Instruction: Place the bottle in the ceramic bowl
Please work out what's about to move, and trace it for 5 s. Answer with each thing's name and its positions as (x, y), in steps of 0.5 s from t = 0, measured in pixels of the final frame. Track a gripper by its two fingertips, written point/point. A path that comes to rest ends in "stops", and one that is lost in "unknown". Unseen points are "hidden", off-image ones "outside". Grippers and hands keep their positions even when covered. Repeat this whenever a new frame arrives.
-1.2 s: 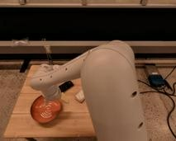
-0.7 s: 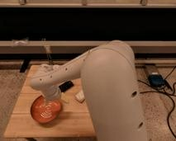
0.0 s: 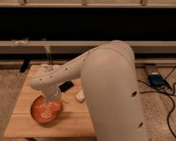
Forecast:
clear plastic bottle with white cap: hidden hidden hidden hidden hidden (53, 78) (53, 78) hidden hidden (52, 81) (47, 90)
robot's right gripper: (66, 105)/(46, 108) (66, 105)/(46, 108) (66, 105)/(46, 108) (66, 103)/(46, 106) (69, 90)/(51, 92) (67, 78)/(50, 79) (60, 74)/(44, 75) (59, 76)/(46, 78) (54, 78)/(50, 79) (51, 78)/(50, 78) (46, 88)/(45, 88)

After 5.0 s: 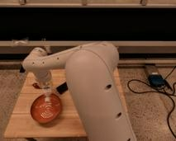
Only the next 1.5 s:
clear plastic bottle with white cap: (47, 90) (47, 97) (47, 105) (46, 109)
robot's right gripper: (46, 88)/(45, 88) (49, 100)/(40, 102) (55, 105)/(34, 109) (56, 102)/(34, 107)

